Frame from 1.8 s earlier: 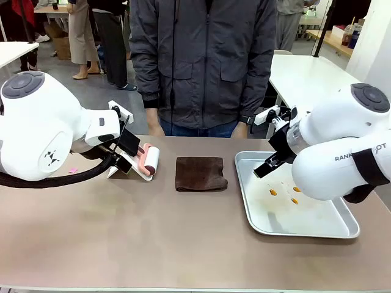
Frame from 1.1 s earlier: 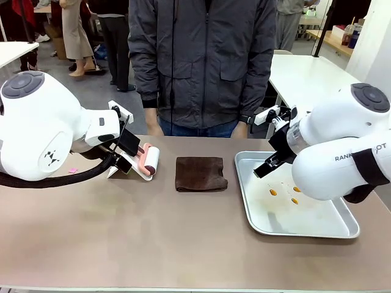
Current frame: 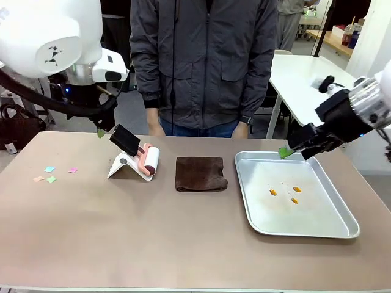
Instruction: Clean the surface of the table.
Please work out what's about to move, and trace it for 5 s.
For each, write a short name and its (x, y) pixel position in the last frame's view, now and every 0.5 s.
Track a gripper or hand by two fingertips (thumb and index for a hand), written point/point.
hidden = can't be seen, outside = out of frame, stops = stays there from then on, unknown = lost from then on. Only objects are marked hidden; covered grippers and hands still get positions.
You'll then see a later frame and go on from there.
robot's left gripper: (100, 138)/(71, 120) (103, 144)/(76, 127) (102, 143)/(75, 126) (107, 141)/(87, 139) (36, 125)/(38, 150) (5, 104)/(16, 135) outside/(12, 138) (2, 106)/(14, 138) (2, 106)/(14, 137) (45, 80)/(51, 114) (71, 100)/(65, 129)
robot's right gripper: (300, 158)/(278, 156) (288, 169)/(265, 171) (289, 168)/(266, 169) (303, 164)/(286, 154) (360, 142)/(362, 108) (390, 149)/outside outside outside (390, 154)/outside (334, 144)/(330, 112) (272, 164)/(258, 139)

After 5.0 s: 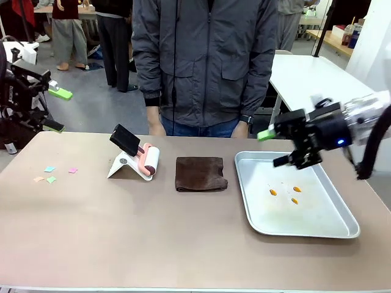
robot's left gripper: (71, 100)/(65, 129) (89, 122)/(77, 146) (86, 121)/(75, 145) (118, 134)/(100, 150) (117, 141)/(98, 157) (123, 134)/(105, 151) (132, 131)/(116, 149) (133, 129)/(118, 147) (133, 129)/(118, 147) (132, 129)/(117, 147) (132, 133)/(121, 146)
robot's right gripper: (272, 164)/(258, 139) (257, 185)/(242, 160) (256, 185)/(240, 161) (232, 174)/(212, 156) (222, 175)/(201, 160) (220, 175)/(198, 161) (220, 175)/(198, 162) (223, 177)/(200, 165) (226, 175)/(201, 168) (226, 172)/(201, 168) (221, 175)/(206, 173)

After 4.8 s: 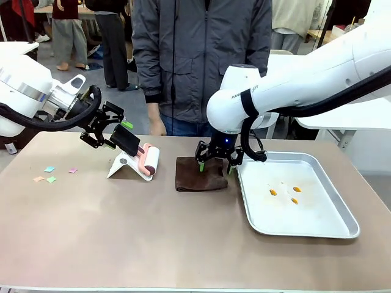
pink lint roller with black handle: (137, 151) (137, 151) (137, 151) (135, 147) (132, 139) (123, 131) (103, 122) (76, 123) (53, 134) (56, 143) (51, 136)
brown folded cloth: (200, 174) (200, 174) (201, 174) (201, 173) (199, 171) (203, 163) (216, 147) (248, 146) (308, 137) (360, 157) (362, 168)
robot's left gripper: (132, 129)/(117, 147) (129, 139)/(126, 142) (130, 138)/(125, 143) (129, 138)/(125, 142) (127, 135)/(123, 139) (118, 117)/(115, 122) (94, 105)/(94, 112) (57, 105)/(58, 115) (31, 126)/(32, 134) (39, 138)/(41, 145) (33, 130)/(35, 137)
robot's right gripper: (227, 173)/(202, 169) (223, 175)/(205, 172) (216, 176)/(211, 175) (214, 175)/(212, 175) (212, 175)/(210, 174) (213, 155)/(211, 154) (213, 128)/(212, 126) (247, 134)/(247, 131) (320, 116)/(322, 112) (378, 147)/(380, 144) (374, 157)/(376, 154)

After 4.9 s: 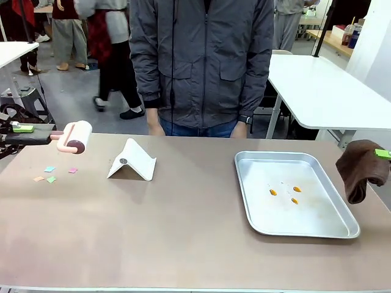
brown folded cloth: (362, 168) (361, 168) (361, 168) (361, 168) (361, 168) (360, 169) (343, 173) (336, 180) (329, 187) (311, 189) (293, 191)
hand on the left: (164, 137)/(159, 143) (164, 137)/(158, 143) (163, 137)/(158, 143) (165, 137)/(160, 144) (165, 137)/(159, 144) (164, 137)/(159, 143) (164, 137)/(159, 143) (164, 137)/(159, 143) (163, 137)/(158, 144) (160, 137)/(155, 144) (156, 137)/(152, 145)
hand on the right: (230, 139)/(235, 145) (230, 139)/(235, 145) (227, 128)/(226, 136) (249, 128)/(260, 142) (257, 134)/(275, 150) (258, 134)/(276, 151) (256, 133)/(274, 150) (255, 133)/(272, 149) (252, 133)/(268, 148) (240, 135)/(251, 144) (228, 137)/(233, 140)
robot's right gripper: (374, 157)/(376, 154) (375, 156)/(376, 154) (375, 156)/(376, 154) (375, 156)/(376, 154) (375, 156)/(376, 154) (374, 157)/(376, 154) (350, 163)/(350, 161) (340, 171)/(339, 170) (332, 180)/(330, 179) (308, 184)/(306, 183) (283, 186)/(282, 185)

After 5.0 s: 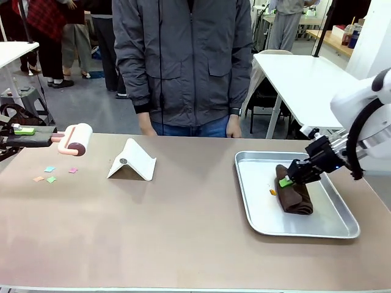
brown folded cloth: (293, 191) (281, 193) (271, 195) (276, 193) (295, 190) (304, 188) (304, 174) (323, 157) (347, 150) (362, 148) (365, 148)
hand on the left: (156, 137)/(152, 145) (152, 137)/(147, 145) (149, 137)/(144, 145) (158, 137)/(153, 144) (177, 137)/(171, 142) (189, 136)/(184, 141) (186, 136)/(180, 141) (167, 136)/(161, 142) (159, 137)/(153, 142) (162, 137)/(157, 143) (164, 137)/(159, 143)
hand on the right: (228, 137)/(233, 140) (231, 137)/(236, 139) (234, 137)/(239, 138) (233, 137)/(237, 141) (244, 137)/(247, 142) (251, 138)/(255, 143) (251, 138)/(255, 143) (234, 139)/(238, 144) (225, 139)/(230, 145) (229, 139)/(234, 145) (233, 139)/(238, 146)
robot's right gripper: (283, 186)/(282, 185) (266, 187)/(265, 186) (259, 193)/(257, 193) (265, 192)/(264, 191) (287, 187)/(286, 187) (304, 183)/(302, 182) (303, 165)/(303, 164) (331, 147)/(333, 144) (377, 132)/(380, 130) (377, 138)/(380, 135) (379, 137)/(382, 135)

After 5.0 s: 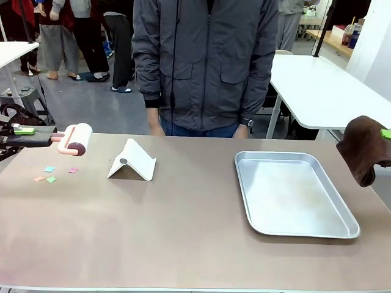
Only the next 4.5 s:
pink lint roller with black handle: (51, 138) (51, 138) (51, 138) (35, 142) (12, 155) (3, 168) (7, 168) (14, 168) (26, 170) (38, 169)
orange paper scrap: (38, 179) (38, 179) (38, 179) (38, 179) (38, 179) (38, 179) (38, 179) hidden hidden (71, 168)
hand on the left: (164, 137)/(159, 143) (166, 137)/(161, 143) (167, 133)/(162, 139) (169, 132)/(166, 138) (175, 131)/(172, 135) (185, 131)/(181, 130) (185, 135)/(180, 136) (175, 135)/(172, 140) (172, 135)/(168, 141) (172, 136)/(168, 142)
hand on the right: (233, 139)/(238, 146) (234, 139)/(239, 145) (235, 139)/(240, 145) (236, 138)/(240, 143) (233, 134)/(238, 139) (232, 132)/(236, 134) (236, 136)/(240, 136) (236, 138)/(241, 142) (238, 139)/(243, 144) (238, 139)/(243, 145)
robot's left gripper: (34, 132)/(36, 139) (34, 132)/(36, 139) (34, 132)/(36, 139) (26, 126)/(27, 132) outside outside outside outside (11, 163)/(9, 167) (25, 163)/(22, 167)

